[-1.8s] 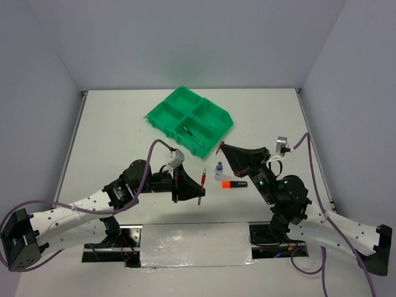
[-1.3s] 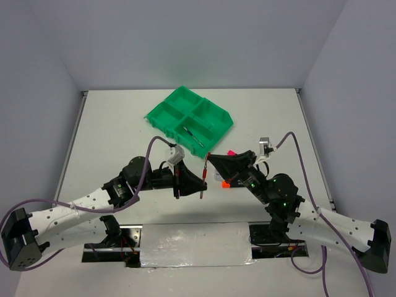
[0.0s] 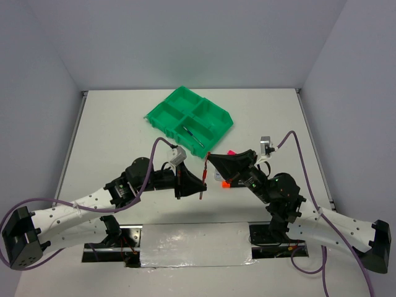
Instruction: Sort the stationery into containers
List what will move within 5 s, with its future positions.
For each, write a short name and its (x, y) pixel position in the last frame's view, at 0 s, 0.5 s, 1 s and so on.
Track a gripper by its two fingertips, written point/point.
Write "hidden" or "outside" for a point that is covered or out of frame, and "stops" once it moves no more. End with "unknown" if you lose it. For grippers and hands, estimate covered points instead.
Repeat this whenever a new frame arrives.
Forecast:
red pen: (204, 182) (204, 182) (203, 182) (203, 181) (202, 180) (201, 178) (200, 177) (200, 175) stops
robot's left gripper: (206, 186)/(206, 187) (206, 186)/(206, 188) (206, 186)/(207, 187) (205, 184)/(205, 186) (205, 184)/(205, 186) (202, 182)/(203, 184) (201, 181)/(202, 182) (202, 178)/(203, 180) stops
robot's right gripper: (209, 155)/(209, 155) (208, 154)/(208, 154) (208, 155)/(208, 155) (207, 155)/(207, 155) (206, 156)/(206, 156) (203, 159)/(203, 159) (203, 160)/(203, 160) (204, 161)/(205, 159) (200, 166)/(206, 156) (192, 156)/(200, 145) (189, 157)/(194, 150)

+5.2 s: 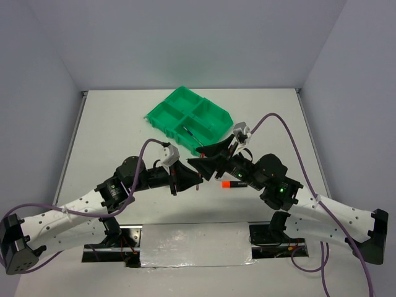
red pen: (199, 173) (199, 174) (198, 175) (194, 176) (191, 175) (187, 176) (188, 173) (194, 162) hidden (188, 121) (193, 132)
red pen cap: (201, 160) (201, 162) (199, 163) (197, 164) (193, 163) (189, 165) (189, 161) (194, 150) hidden (186, 114) hidden
robot's left gripper: (202, 177)/(203, 179) (202, 178)/(203, 180) (199, 179)/(200, 181) (196, 180)/(196, 182) (194, 179)/(195, 181) (189, 178)/(190, 180) (192, 174)/(193, 176) (195, 156)/(197, 157) (183, 126)/(185, 125) (189, 121)/(191, 121) (190, 126)/(197, 124)
robot's right gripper: (188, 159)/(196, 148) (192, 154)/(192, 154) (189, 156)/(190, 155) (187, 158)/(188, 158) (183, 157)/(184, 156) (178, 159)/(179, 159) (179, 164)/(182, 159) (200, 144)/(213, 131) (233, 144)/(248, 134) (220, 153)/(235, 144) (215, 155)/(231, 146)

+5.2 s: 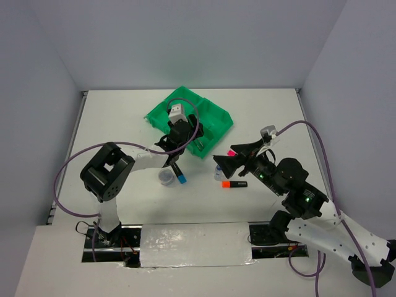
small clear bottle with blue cap: (218, 171) (218, 171) (218, 171) (218, 171) (207, 144) (187, 94) (187, 99) stops
robot's left gripper: (187, 127)/(201, 124) (171, 114)/(191, 108) (136, 146)/(159, 143) (130, 162)/(152, 164) (129, 162)/(151, 164) (129, 162)/(151, 164) (130, 160)/(151, 163) (132, 160)/(153, 164) (110, 162)/(133, 157) (97, 161)/(119, 152) (102, 159)/(124, 151)
robot's right gripper: (214, 155)/(230, 146) (214, 148)/(233, 143) (209, 164)/(227, 160) (216, 163)/(220, 162) (208, 138)/(213, 136) (186, 78)/(190, 77) (184, 95)/(188, 94) (177, 98)/(189, 94) (179, 97)/(198, 91) (164, 177)/(180, 165) (158, 184)/(173, 171)

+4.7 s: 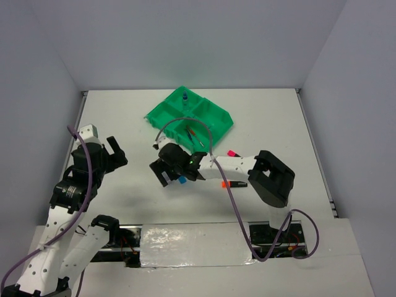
small round clear jar: (166, 177) hidden (157, 144) hidden hidden (168, 121) stops
robot's left gripper: (100, 160)/(122, 152) (104, 158)/(126, 151) (106, 157)/(128, 151) (109, 157)/(130, 152) (110, 156)/(132, 151) (110, 156)/(132, 151) (110, 156)/(132, 151) (101, 158)/(124, 151) (102, 158)/(124, 151) (104, 157)/(126, 151) (105, 157)/(127, 151)
robot's right gripper: (161, 179)/(177, 167) (161, 182)/(171, 174) (147, 145)/(158, 137) (163, 105)/(174, 100) (161, 113)/(172, 107) (160, 115)/(172, 108) (162, 121)/(177, 112) (159, 159)/(174, 147) (171, 178)/(181, 170) (170, 182)/(174, 179) (197, 105)/(202, 103)

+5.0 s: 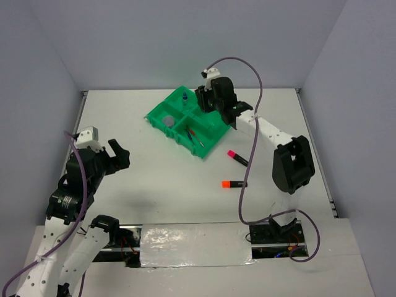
blue-capped black highlighter: hidden (213, 109) (212, 122) stops
pink-capped black highlighter: (238, 158) (238, 158) (238, 158) (238, 158) (237, 159) (232, 129) (216, 106) (213, 118) stops
orange-capped black highlighter: (235, 184) (235, 184) (235, 184) (235, 184) (235, 184) (235, 184) (235, 184) (235, 184) (235, 184) (234, 183) (227, 152)
robot's right gripper: (199, 103)/(204, 101) (211, 109)/(216, 107) (212, 117)/(224, 113) (225, 151)/(238, 148) (233, 156)/(238, 155) (225, 118)/(230, 116) (210, 101)/(216, 99) (204, 117)/(220, 109) (219, 181)/(232, 168) (224, 191)/(234, 176) (231, 179)/(234, 174)

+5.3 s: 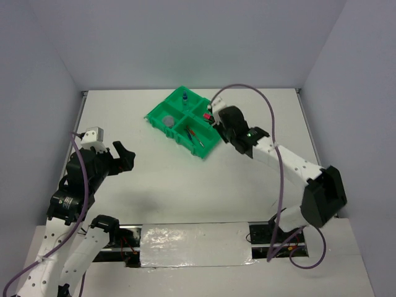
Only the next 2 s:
orange-capped black highlighter: (222, 133) (208, 106) (207, 110) (208, 113) (208, 113)
robot's left gripper: (112, 156)/(133, 153) (111, 156)/(133, 153) (110, 156)/(132, 152) (93, 159)/(115, 150) (91, 152)/(113, 143)
robot's right gripper: (224, 132)/(230, 129) (210, 105)/(215, 102) (201, 106)/(218, 97) (236, 112)/(260, 109) (258, 140)/(282, 139)

